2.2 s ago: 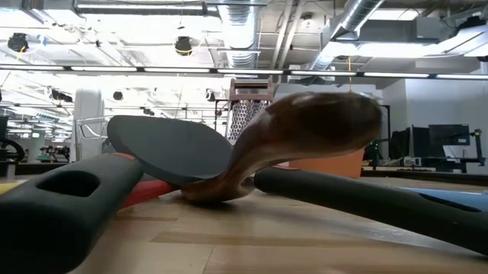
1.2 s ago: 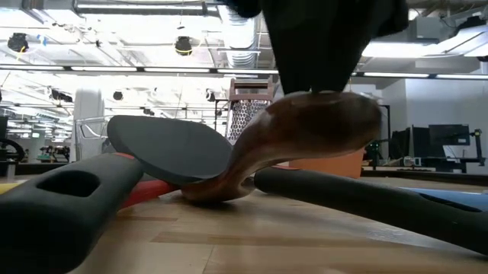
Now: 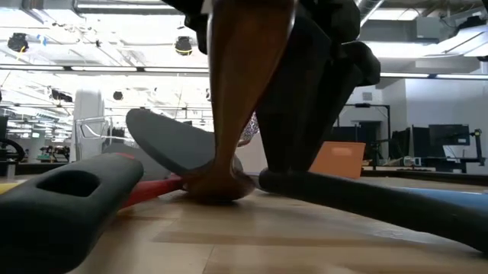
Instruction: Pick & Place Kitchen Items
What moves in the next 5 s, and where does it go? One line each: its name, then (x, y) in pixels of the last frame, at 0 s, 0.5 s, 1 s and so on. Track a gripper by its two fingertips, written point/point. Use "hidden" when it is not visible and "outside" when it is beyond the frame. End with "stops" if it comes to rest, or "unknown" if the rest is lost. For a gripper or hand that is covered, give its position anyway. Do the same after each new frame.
rounded grey spatula with black handle: (284, 180) (284, 181) (284, 183) (284, 184) (284, 184) (284, 184) (288, 175) (297, 163) (308, 106) (301, 40) (288, 20)
flat grey turner with black handle: (90, 190) (90, 190) (90, 190) (91, 190) (94, 190) (99, 190) stops
wooden spoon with label: (236, 95) (211, 97) (192, 99) (188, 99) (178, 99) (174, 99) (233, 232) (245, 225) (235, 222) stops
robot's right gripper: (285, 180)/(302, 179) (274, 189)/(294, 187) (265, 192)/(294, 189) (277, 219)/(300, 213) (286, 219)/(299, 215) (270, 222)/(297, 215) (256, 224)/(290, 216) (276, 219)/(286, 216) (279, 138)/(287, 139) (273, 33)/(280, 37) outside

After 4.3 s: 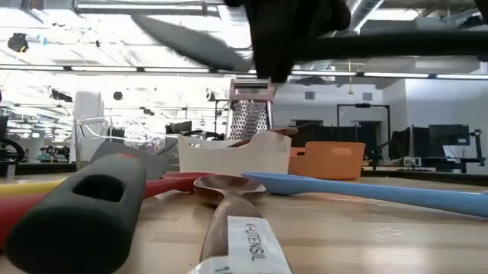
rounded grey spatula with black handle: (307, 48) (294, 28) (281, 8) (281, 8) (282, 9) (284, 9) (281, 8) (284, 5) (239, 6) (196, 17) (167, 35)
robot's left gripper: outside outside outside outside outside outside outside outside outside outside (170, 4)/(170, 4)
robot's right gripper: (268, 82)/(275, 85) outside outside outside outside outside outside outside outside outside outside

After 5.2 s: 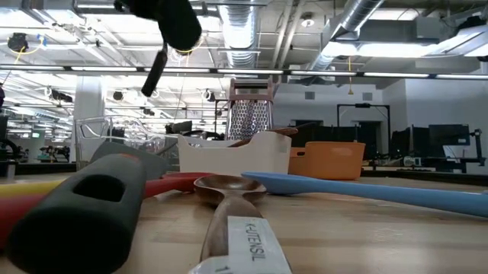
rounded grey spatula with black handle: (165, 47) (165, 85) (166, 109) (164, 119) (151, 121) (148, 121) (148, 117) (140, 103) (110, 109) (111, 122) (111, 130)
clear plastic bin: (127, 148) (127, 148) (127, 148) (117, 147) (103, 145) (100, 145) (100, 145) (100, 145) (99, 144) (94, 143) (91, 142)
thin black utensil: (172, 146) (172, 146) (172, 146) (161, 144) (145, 142) stops
robot's left gripper: (174, 22)/(174, 22) (174, 66)/(174, 66) (177, 95)/(177, 95) (173, 103)/(173, 103) (162, 100)/(162, 100) (156, 105)/(157, 105) (157, 102)/(157, 102) (152, 79)/(152, 79) (129, 85)/(129, 85) (132, 112)/(132, 111) (129, 114)/(132, 114)

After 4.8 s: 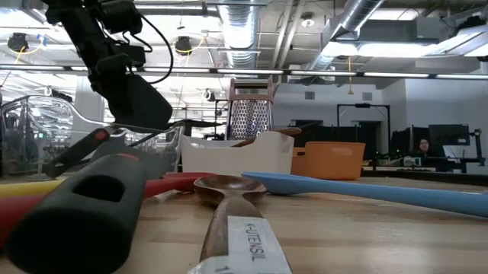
rounded grey spatula with black handle: (111, 129) (111, 132) (110, 135) (108, 139) stops
robot's left gripper: (131, 114)/(132, 114) (125, 109)/(131, 113) (136, 107)/(143, 108) (140, 96)/(150, 102) (167, 78)/(179, 76) (193, 48)/(200, 30) (201, 29)/(201, 6) outside outside outside outside

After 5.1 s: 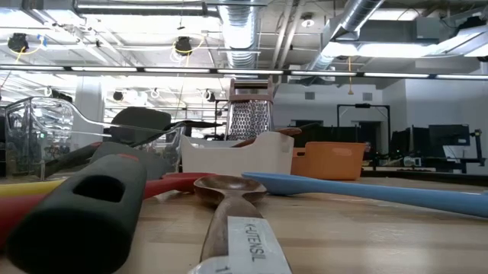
flat grey turner with black handle: (101, 190) (101, 190) (101, 190) (101, 190) (101, 190) (101, 190) (101, 190) (101, 190) (120, 192) (153, 195) (155, 166)
wooden spoon with label: (236, 222) (236, 222) (236, 222) (236, 222) (236, 222) (236, 222) (236, 222) (236, 222) (248, 222) (274, 222) (293, 222)
robot's left gripper: outside outside outside outside (191, 34)/(191, 34) (177, 57)/(163, 54) (152, 97)/(84, 87) (162, 139)/(96, 139) (159, 175)/(103, 178) (143, 185)/(103, 185) (139, 182)/(117, 182)
robot's right gripper: outside outside outside (396, 1)/(396, 1) (402, 31)/(402, 31) (402, 32)/(402, 32) (402, 32)/(402, 32) (402, 32)/(402, 32) (406, 49)/(406, 49) stops

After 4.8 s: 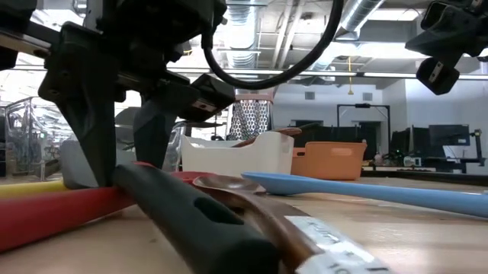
flat grey turner with black handle: (160, 195) (147, 123) (134, 51) (141, 41) (152, 47) (157, 57) (137, 83) (116, 110) (99, 131) stops
wooden spoon with label: (284, 222) (307, 221) (331, 219) (335, 219) stops
robot's left gripper: (135, 203)/(104, 203) (138, 142)/(130, 140) (163, 42)/(156, 36) outside (211, 15)/(212, 15) (181, 51)/(182, 51) (149, 86)/(150, 86) (133, 118)/(135, 118) (139, 105)/(146, 105) (184, 12)/outside outside

